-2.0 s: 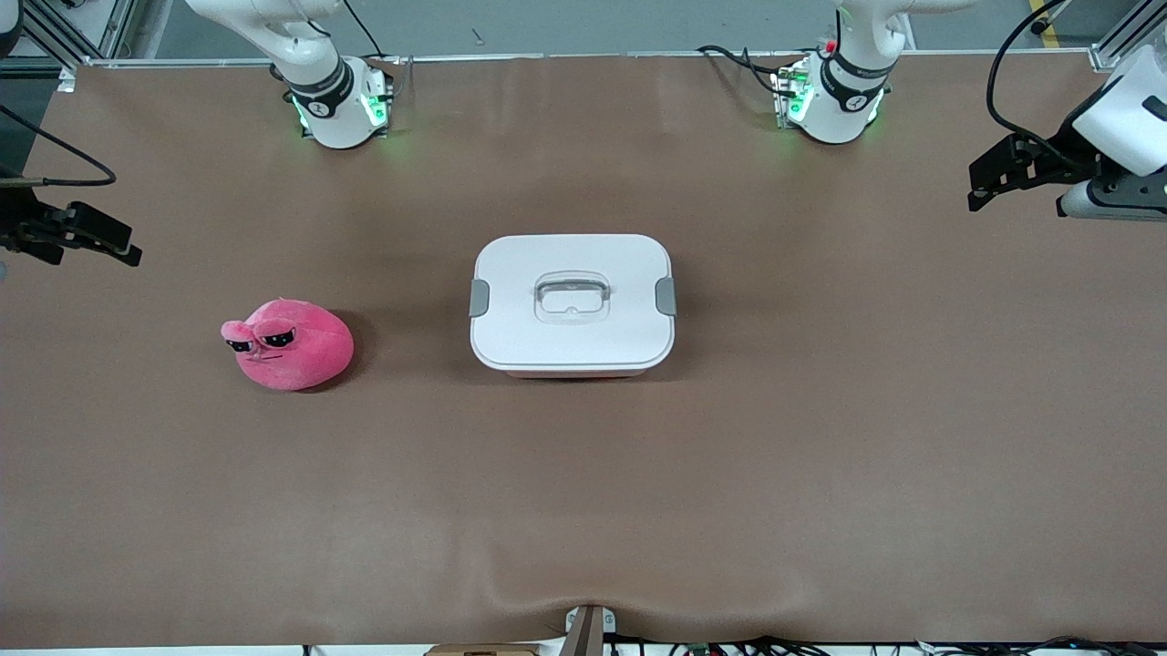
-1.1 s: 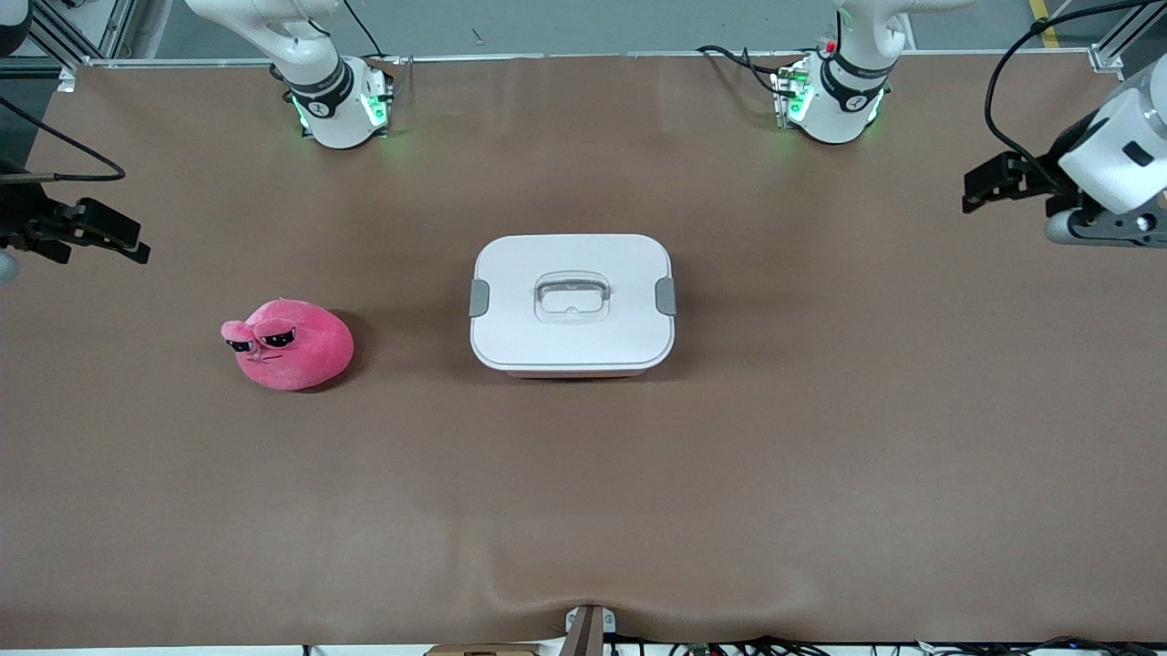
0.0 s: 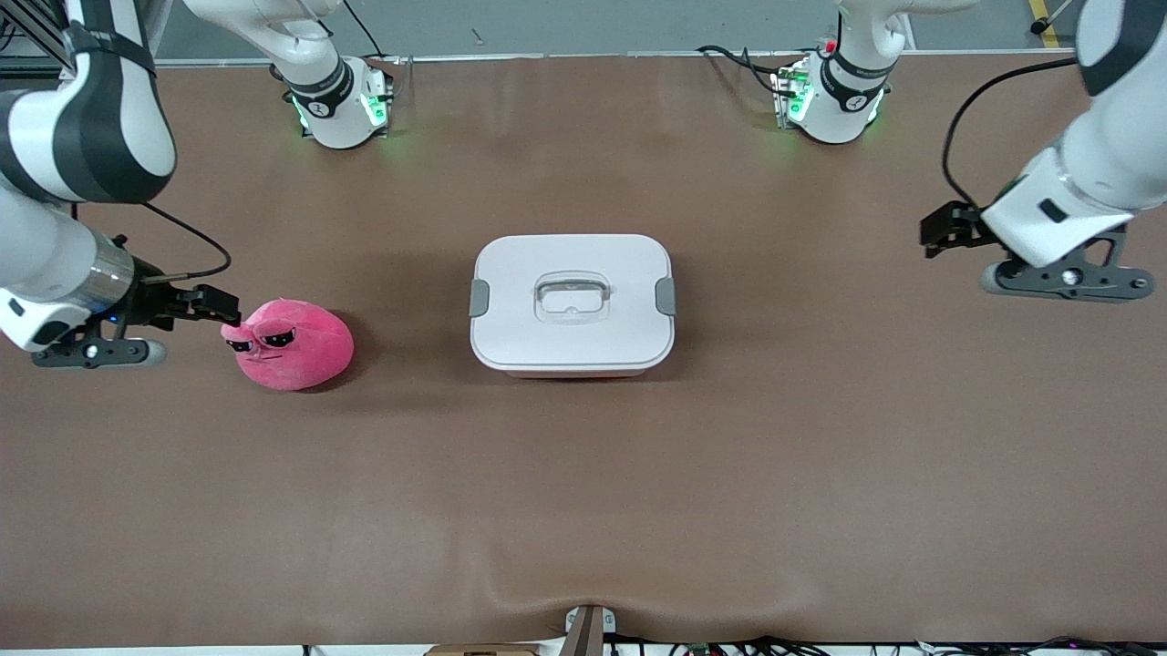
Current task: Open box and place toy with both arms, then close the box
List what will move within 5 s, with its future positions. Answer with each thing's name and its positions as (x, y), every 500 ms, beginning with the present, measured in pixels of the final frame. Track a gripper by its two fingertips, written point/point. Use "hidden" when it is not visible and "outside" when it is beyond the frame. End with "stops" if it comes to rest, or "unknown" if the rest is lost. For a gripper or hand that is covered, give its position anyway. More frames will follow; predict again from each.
pink plush toy: (290, 344) (290, 344) (290, 344) (290, 344) (293, 347) (296, 350) (294, 350) (283, 343) (317, 347) (316, 342) (329, 337)
robot's left gripper: (932, 252)/(1011, 258) (810, 284)/(878, 271) (711, 267)/(772, 240) (660, 266)/(709, 227) (600, 290)/(637, 247) (557, 301)/(579, 254) (555, 306)/(562, 261) (567, 309)/(569, 274) (568, 296)/(568, 291) stops
robot's right gripper: (173, 324)/(235, 320) (208, 327)/(264, 317) (237, 323)/(285, 312) (246, 327)/(291, 317) (256, 326)/(284, 320) (267, 325)/(270, 325) (250, 321)/(252, 321) (237, 316)/(240, 314) (276, 314)/(278, 312) (273, 307)/(275, 305) (292, 298)/(294, 295)

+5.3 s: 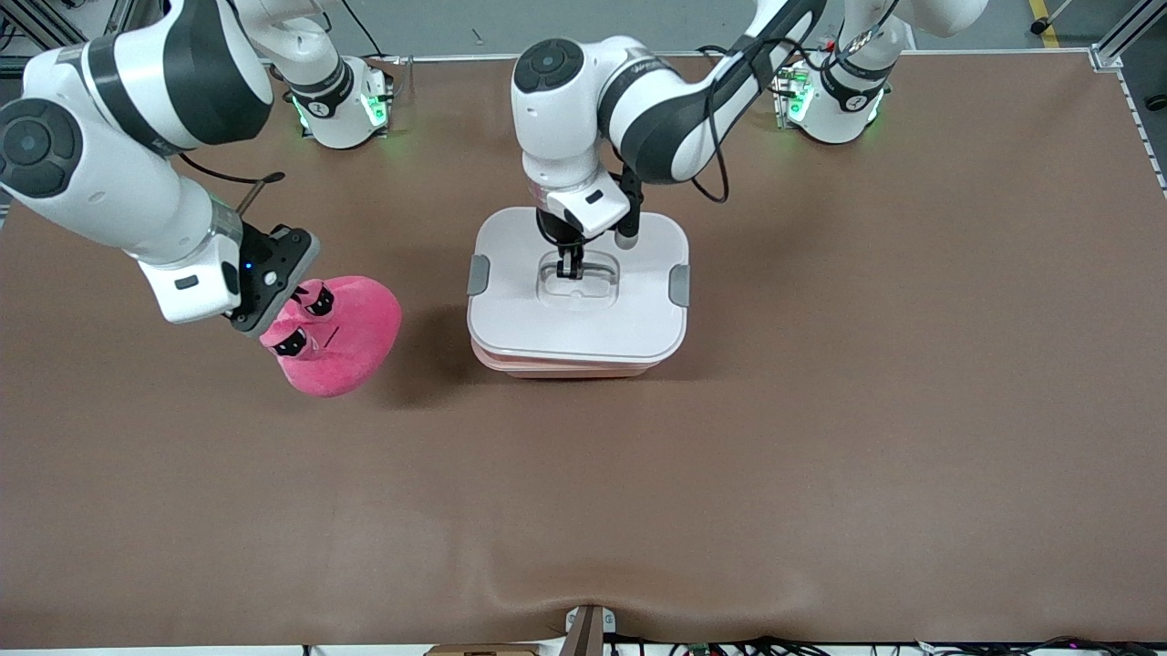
pink plush toy: (336, 335) (364, 313) (441, 274) (483, 269) (500, 283) (501, 284) (592, 309) (587, 317) hidden hidden hidden
white box lid with grey handle: (578, 286) (663, 308) (737, 337) (768, 345) (771, 341) (771, 341) (771, 341) (756, 334) (672, 310) (613, 308) (590, 308)
robot's left gripper: (573, 278)/(574, 274) (657, 299)/(659, 295) (743, 338)/(744, 334) (783, 346)/(785, 342) (775, 340)/(777, 336) (774, 339)/(776, 335) (774, 339)/(776, 335) (763, 335)/(765, 331) (670, 303)/(671, 298) (615, 308)/(615, 304) (580, 306)/(580, 303)
robot's right gripper: (298, 296)/(300, 293) (326, 268)/(327, 265) (418, 220)/(418, 217) (471, 231)/(470, 228) (480, 241)/(479, 238) (484, 243)/(483, 241) (494, 258)/(483, 224) (477, 277)/(463, 225) (355, 328)/(362, 268) (208, 346)/(249, 289) (119, 319)/(181, 276)

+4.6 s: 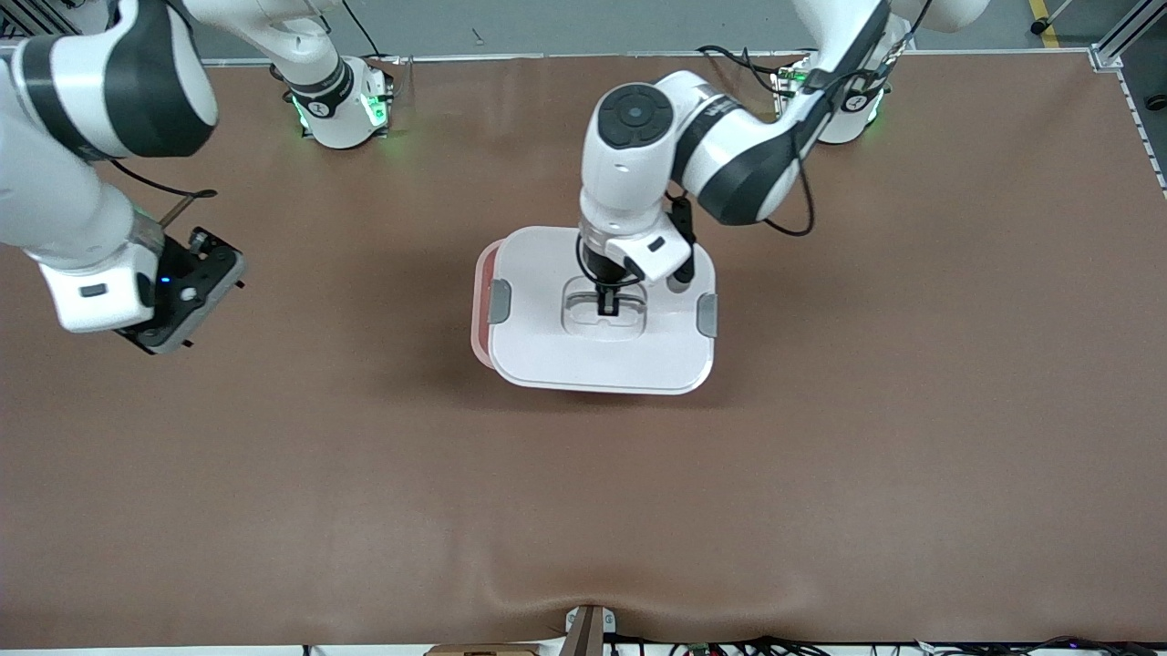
white box lid with grey handle: (602, 310) (587, 308) (573, 306) stops
robot's left gripper: (603, 306)/(603, 302) (578, 305)/(578, 301) (569, 299)/(568, 296) (572, 299)/(572, 295) (568, 294)/(568, 291) (569, 295)/(569, 292) (569, 297)/(569, 291) (574, 302)/(582, 263) (675, 315)/(705, 265) (826, 314)/(878, 273) (946, 245)/(1024, 231)
robot's right gripper: (189, 340)/(236, 286) (85, 311)/(153, 275) (22, 266)/(92, 266) (20, 253)/(97, 258) (40, 257)/(111, 260) (43, 258)/(114, 261) stops

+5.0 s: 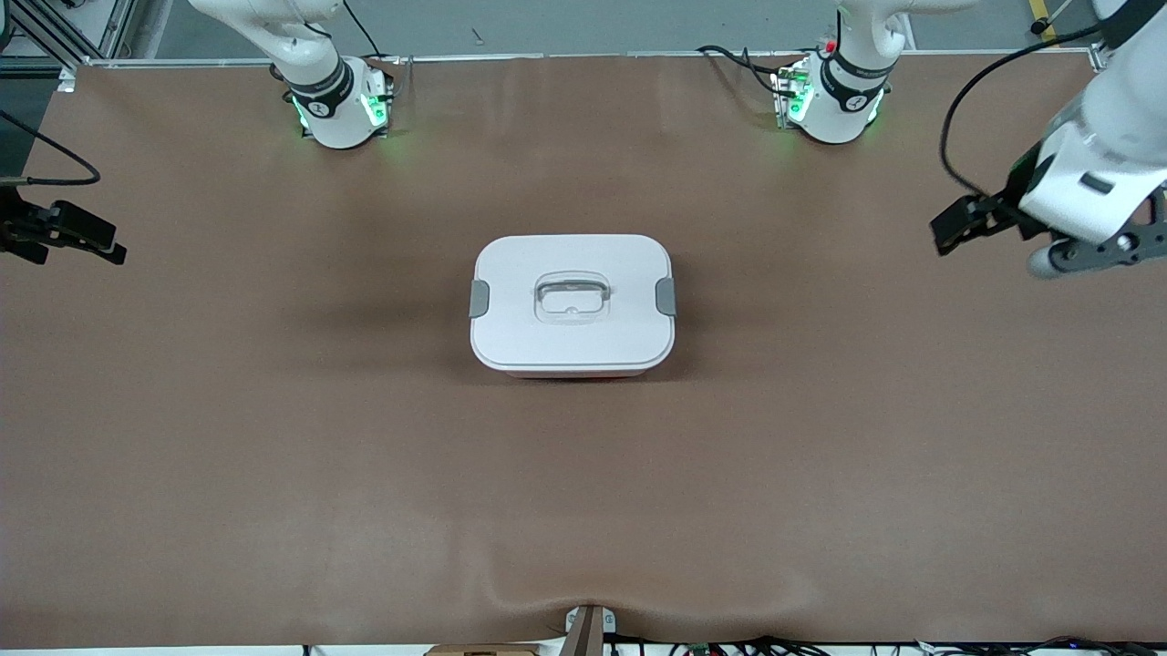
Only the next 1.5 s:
robot's left gripper: (941, 249)/(1017, 234) (973, 189)/(1053, 182) (973, 195)/(1053, 192) (974, 207)/(1051, 206)

